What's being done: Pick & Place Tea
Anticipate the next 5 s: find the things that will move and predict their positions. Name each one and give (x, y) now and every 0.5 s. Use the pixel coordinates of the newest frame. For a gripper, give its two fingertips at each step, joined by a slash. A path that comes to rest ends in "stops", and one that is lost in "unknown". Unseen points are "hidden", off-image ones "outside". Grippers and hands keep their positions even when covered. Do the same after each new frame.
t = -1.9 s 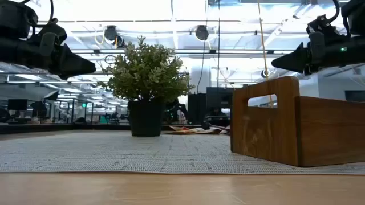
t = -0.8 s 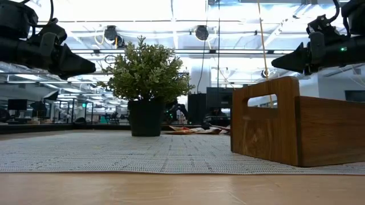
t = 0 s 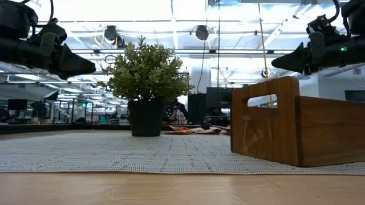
robot's right gripper: (272, 73)/(272, 74) (272, 73)/(272, 74) (272, 73)/(272, 74) (272, 73)/(272, 74) (272, 73)/(272, 74) (272, 73)/(272, 73) (271, 70)/(272, 71) (270, 57)/(271, 58) (243, 80)/(247, 79) (223, 111)/(228, 111) (217, 127)/(220, 124)

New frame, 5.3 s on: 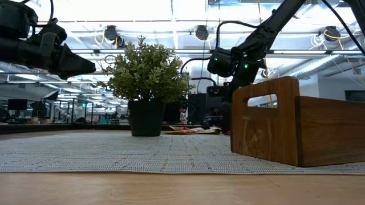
red tea packet: (223, 130) (222, 130) (222, 130) (221, 130) (221, 130) (221, 129) (222, 128) (222, 129) (232, 112) (242, 95) (252, 77)
robot's right gripper: (224, 131)/(225, 126) (223, 130)/(224, 126) (223, 128)/(223, 127) (219, 125)/(219, 125) (219, 110)/(220, 109) (226, 126)/(232, 123) (228, 133)/(232, 130) (229, 132)/(232, 130) (229, 130)/(230, 130) (225, 106)/(226, 106) (258, 80)/(258, 81)

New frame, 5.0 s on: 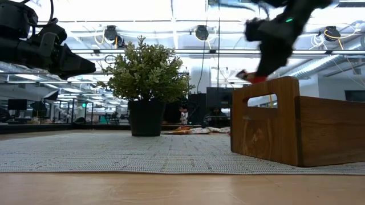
red tea packet: (252, 77) (316, 75) (345, 86) (348, 96) (353, 99) (355, 100) stops
robot's right gripper: (258, 80)/(258, 81) (322, 80)/(322, 81) (358, 87)/(357, 88) (360, 110)/(358, 110) (361, 110)/(353, 111) (349, 97)/(341, 101) (328, 59)/(313, 62) (333, 80)/(315, 83) (336, 101)/(319, 102) (343, 103)/(324, 105) (345, 100)/(326, 102)

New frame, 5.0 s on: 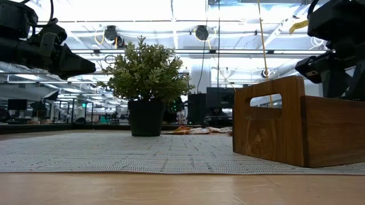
red tea packet: (355, 101) (355, 102) (354, 100) (352, 97) (351, 93) (348, 92) (346, 94) (349, 97) hidden hidden hidden
robot's right gripper: (345, 100)/(326, 102) (341, 101)/(336, 101) (326, 101)/(326, 101) (328, 95)/(328, 95) (333, 80)/(333, 80) (331, 95)/(331, 95) (342, 108)/(342, 108) (328, 95)/(328, 95) (330, 96)/(327, 95) (317, 58)/(307, 61) (334, 52)/(334, 53)

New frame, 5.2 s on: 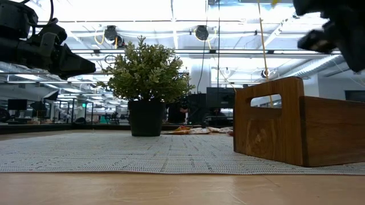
robot's right gripper: (364, 74)/(364, 74) outside outside outside outside (362, 117)/(362, 117) (298, 64)/(298, 64) (252, 74)/(251, 74) (249, 108)/(253, 110) (250, 119)/(257, 123) (249, 120)/(255, 124)

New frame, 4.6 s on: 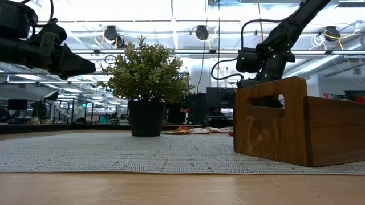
robot's right gripper: (251, 121)/(257, 124) (245, 119)/(251, 122) (233, 113)/(238, 117) (237, 128)/(241, 129) (241, 127)/(243, 128) (239, 111)/(238, 113) (257, 121)/(250, 116) (252, 124)/(247, 120) (255, 134)/(248, 129) (253, 134)/(249, 130) (251, 132)/(251, 132)

